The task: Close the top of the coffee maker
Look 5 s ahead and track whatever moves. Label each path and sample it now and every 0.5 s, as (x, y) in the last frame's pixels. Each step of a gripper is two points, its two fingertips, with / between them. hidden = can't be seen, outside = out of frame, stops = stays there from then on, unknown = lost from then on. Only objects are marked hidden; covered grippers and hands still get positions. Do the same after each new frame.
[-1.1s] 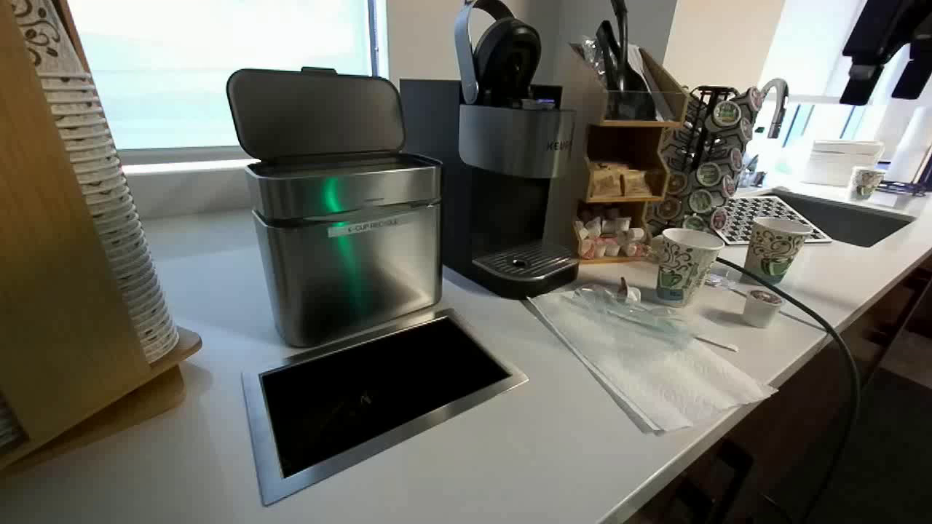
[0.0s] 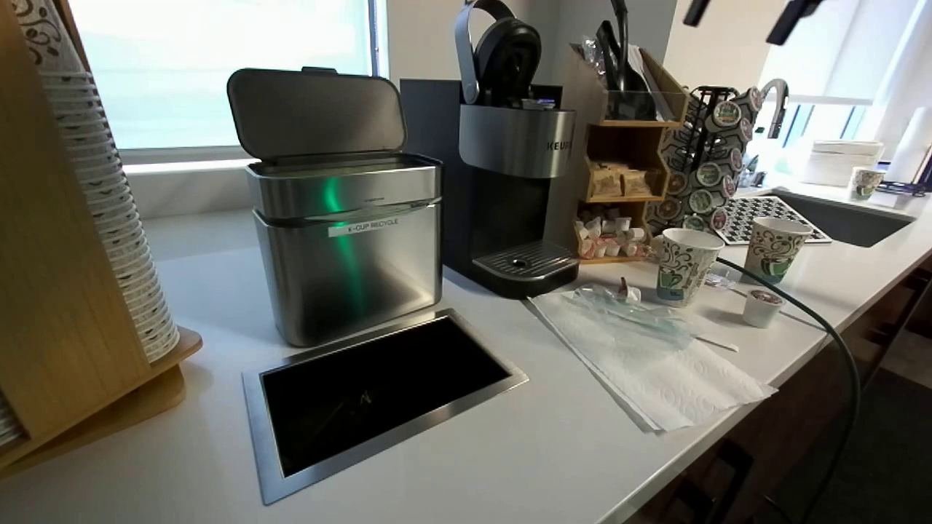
black robot gripper: (690, 25)/(773, 42) outside outside outside outside outside (465, 0)/(520, 7) (466, 2)/(523, 11) (467, 4)/(526, 16) (470, 6)/(530, 18) (468, 1)/(524, 10)

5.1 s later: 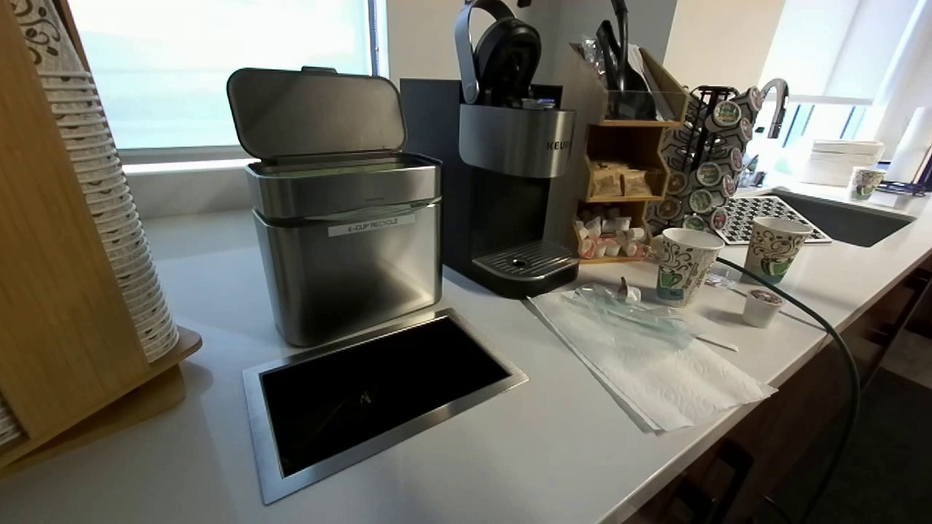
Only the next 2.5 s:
black coffee maker lid with silver handle: (501, 55) (502, 55) (505, 56) (515, 60) (522, 76) (521, 95)
black robot gripper: (467, 0)/(523, 7) (471, 2)/(522, 12) (481, 4)/(527, 17) (527, 9)/(577, 21) (568, 14)/(638, 23) (600, 28)/(681, 28)

